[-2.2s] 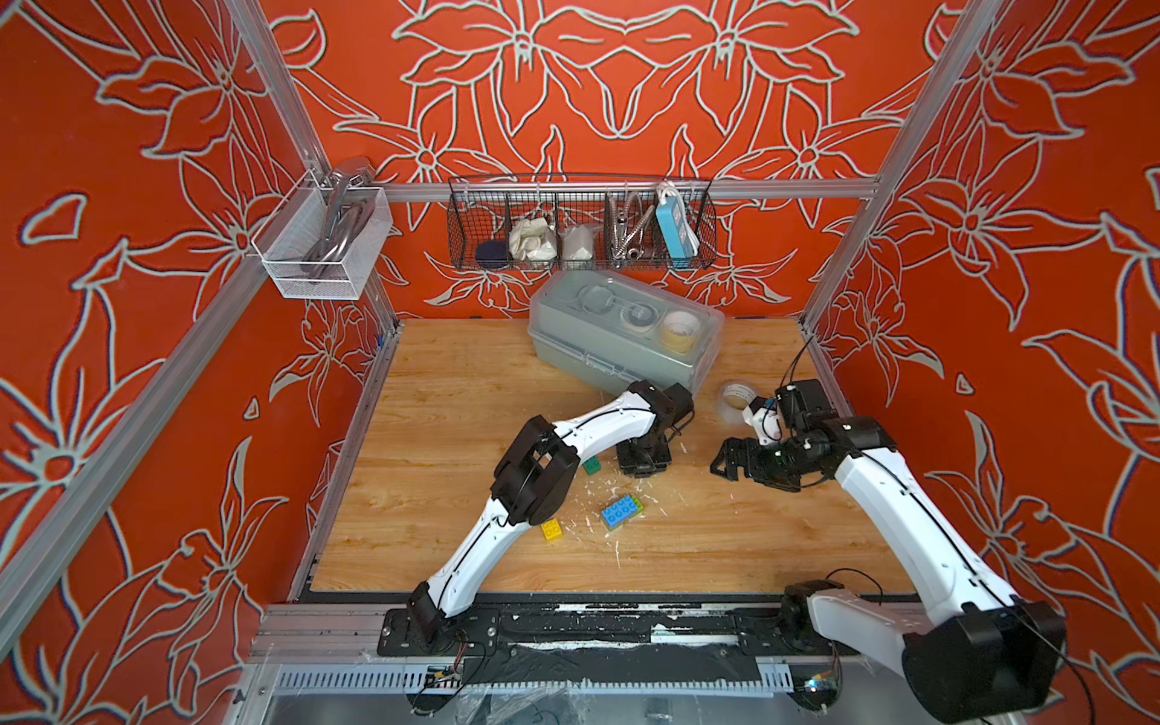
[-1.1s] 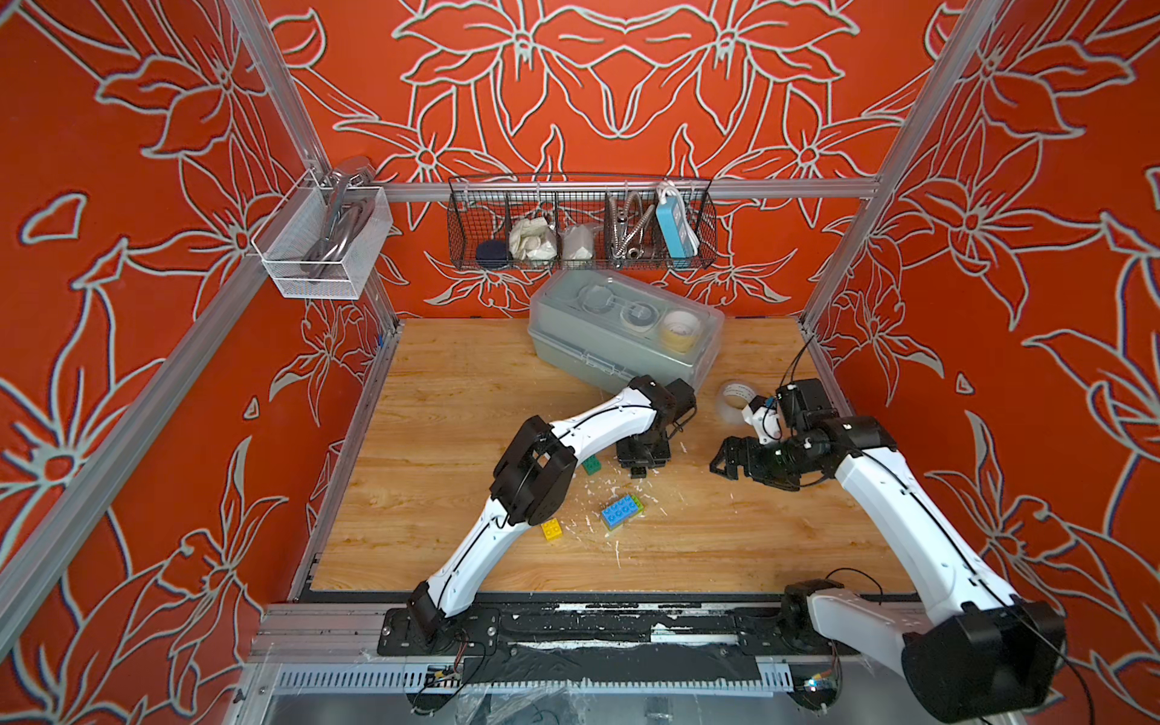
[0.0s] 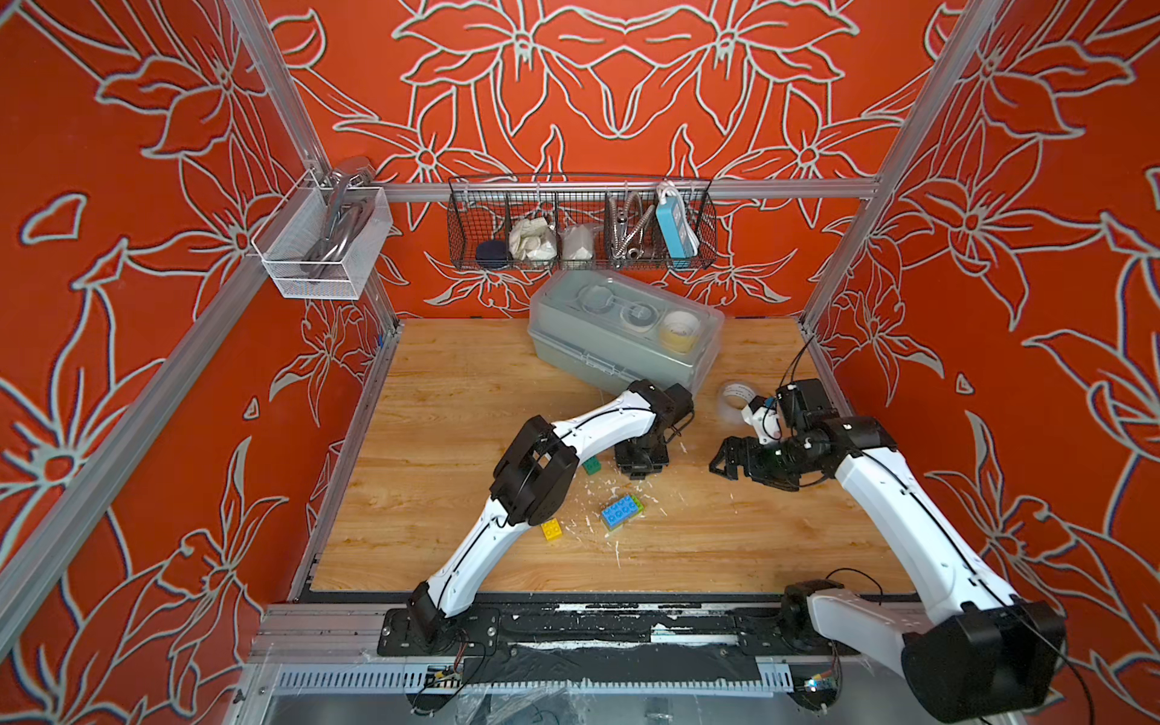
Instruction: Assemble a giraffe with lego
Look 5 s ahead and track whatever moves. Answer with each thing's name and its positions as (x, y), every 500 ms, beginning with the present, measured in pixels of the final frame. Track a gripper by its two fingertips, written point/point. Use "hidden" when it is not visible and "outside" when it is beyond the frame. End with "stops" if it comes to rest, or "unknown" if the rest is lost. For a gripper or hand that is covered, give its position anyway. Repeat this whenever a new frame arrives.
small black lego brick: (640, 471) (614, 487) (589, 502) (611, 500) stops
robot's left gripper: (630, 473)/(646, 473) (617, 477)/(629, 476) (587, 503)/(601, 498) (608, 502)/(621, 495) (606, 508)/(619, 501) (608, 514)/(620, 508) (612, 516)/(624, 510) (611, 515)/(624, 510) (608, 514)/(621, 509) stops

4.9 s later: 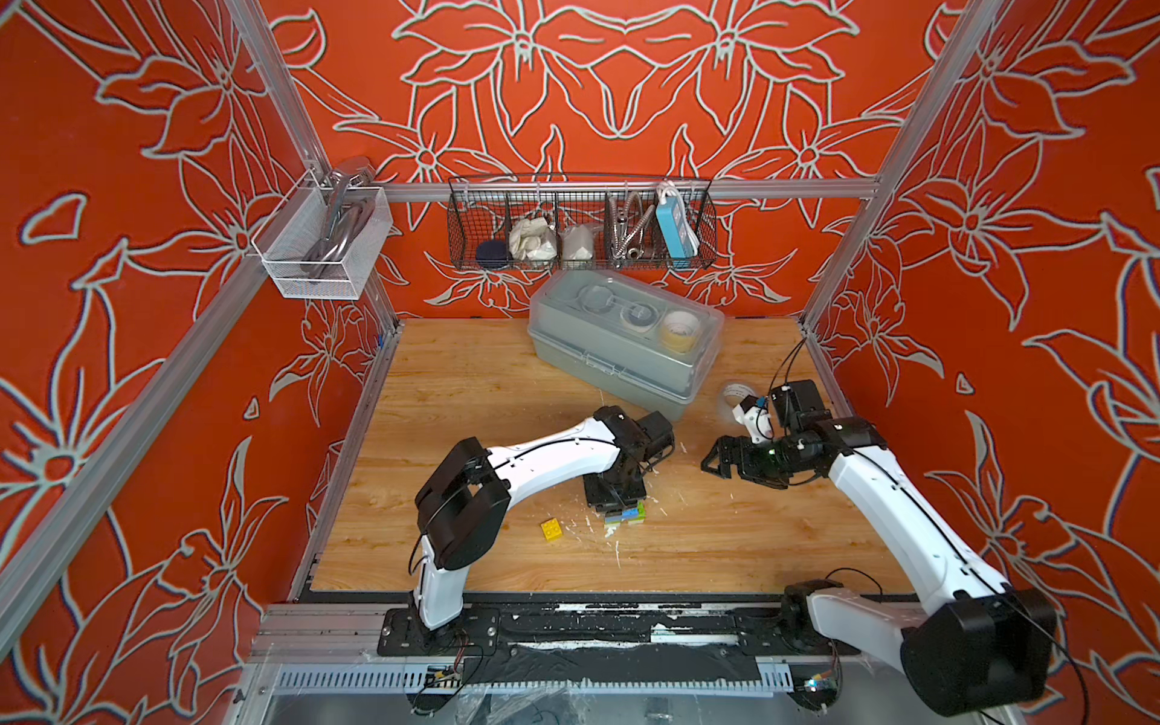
yellow lego brick: (551, 529) (551, 529) (551, 530) (551, 531) hidden hidden (594, 486) (611, 489) (613, 494) stops
robot's left gripper: (606, 509)/(619, 507) (595, 503)/(623, 501) (550, 516)/(585, 507) (536, 540)/(569, 527) (544, 535)/(560, 527) (544, 532)/(557, 526) (583, 487)/(596, 481) (606, 488)/(619, 485) (606, 494)/(620, 490) stops
robot's right gripper: (702, 466)/(740, 475) (702, 466)/(740, 475) (700, 467)/(737, 476) (674, 481)/(711, 475) (664, 498)/(699, 483) (657, 500)/(690, 479) (654, 507)/(688, 487) (659, 503)/(693, 483) (662, 501)/(696, 483) stops

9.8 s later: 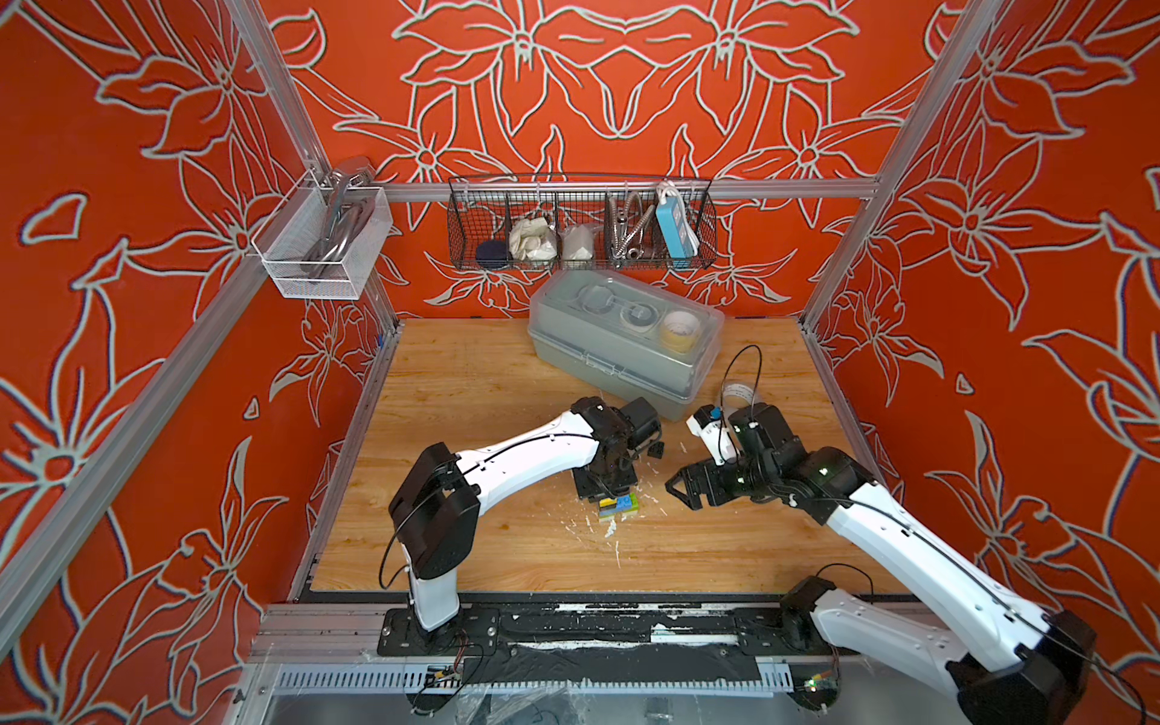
dark green lego brick: hidden hidden hidden hidden hidden hidden (569, 472) (559, 478) (553, 478) (544, 475) (539, 471)
robot's left gripper: (601, 498)/(614, 495) (603, 499)/(616, 496) (603, 498)/(616, 495) (595, 495)/(623, 491) (564, 448)/(593, 442) (569, 446)/(596, 445) (546, 481)/(573, 481) (545, 486)/(573, 484) (534, 489)/(561, 487) (524, 489)/(551, 485) (522, 488)/(554, 477)
robot's right gripper: (667, 486)/(703, 473) (669, 484)/(705, 472) (673, 480)/(709, 468) (675, 477)/(715, 467) (671, 464)/(713, 460) (679, 456)/(722, 451) stops

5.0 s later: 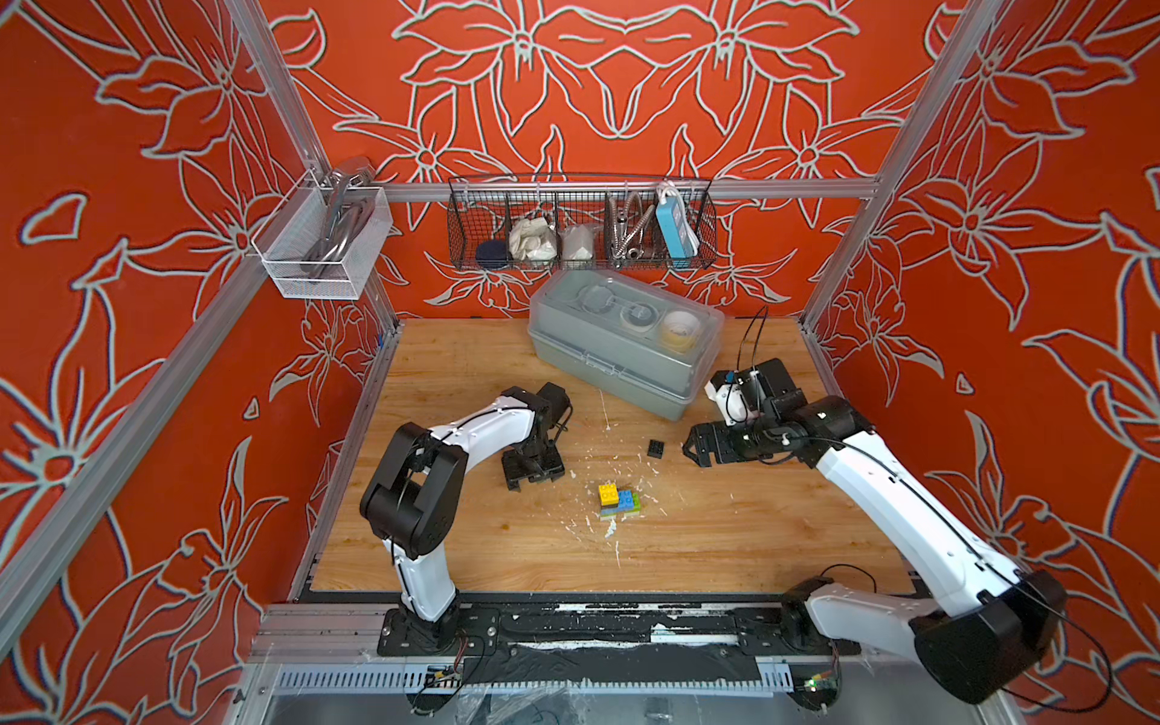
dark green lego brick: (538, 471) (546, 469) (546, 470) (547, 471) (542, 477) (560, 476) (596, 478) (600, 488) stops
robot's left gripper: (521, 489)/(552, 480) (530, 471)/(567, 453) (531, 477)/(564, 461) (538, 478)/(561, 466) (533, 482)/(557, 471) (549, 478)/(579, 469) (583, 481)/(613, 476) (584, 491)/(615, 487) stops
robot's right gripper: (684, 450)/(726, 445) (683, 449)/(724, 444) (684, 447)/(725, 444) (677, 448)/(715, 442) (664, 471)/(699, 456) (666, 484)/(701, 469) (671, 481)/(708, 467) (677, 477)/(714, 464) stops

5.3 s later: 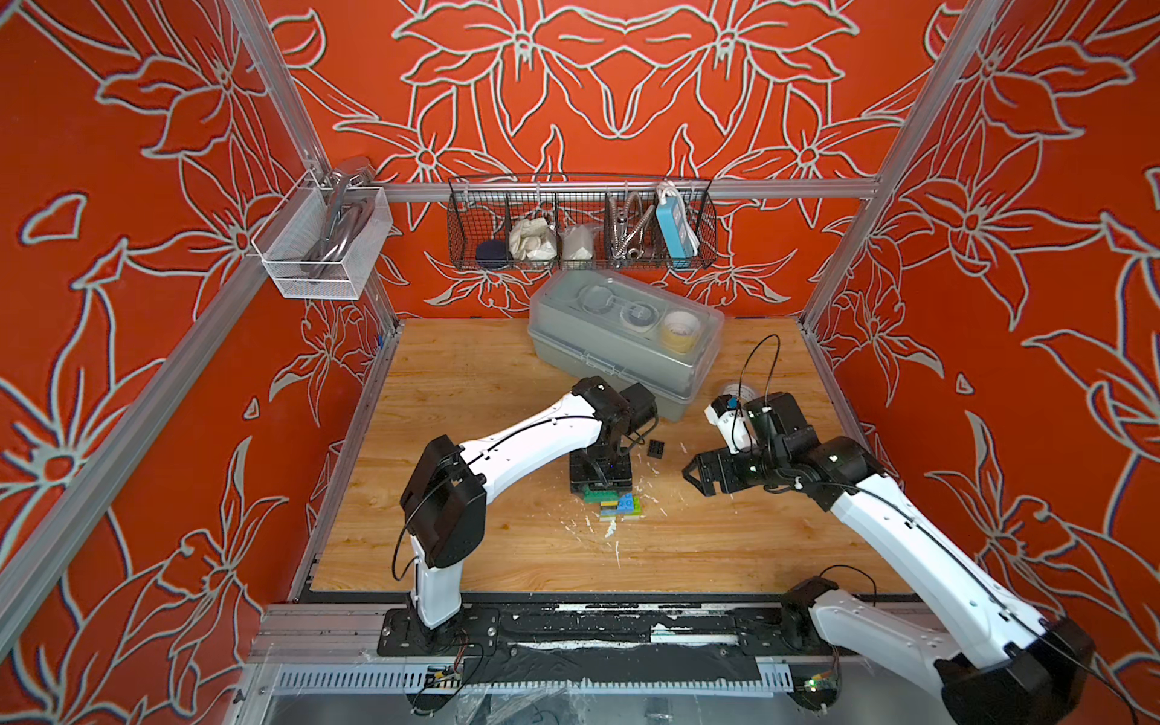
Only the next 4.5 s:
robot's left gripper: (586, 496)/(616, 495) (587, 495)/(617, 494) (579, 489)/(620, 488) (547, 469)/(591, 464) (524, 475)/(566, 469) (521, 474)/(561, 467) (514, 478)/(554, 469) (514, 477)/(553, 469) stops
robot's right gripper: (684, 473)/(723, 463) (685, 475)/(724, 465) (686, 474)/(725, 465) (669, 447)/(710, 443) (643, 441)/(680, 441) (644, 450)/(671, 449) (645, 451)/(665, 450) (648, 450)/(662, 449) (657, 443)/(672, 439) (643, 452)/(654, 443)

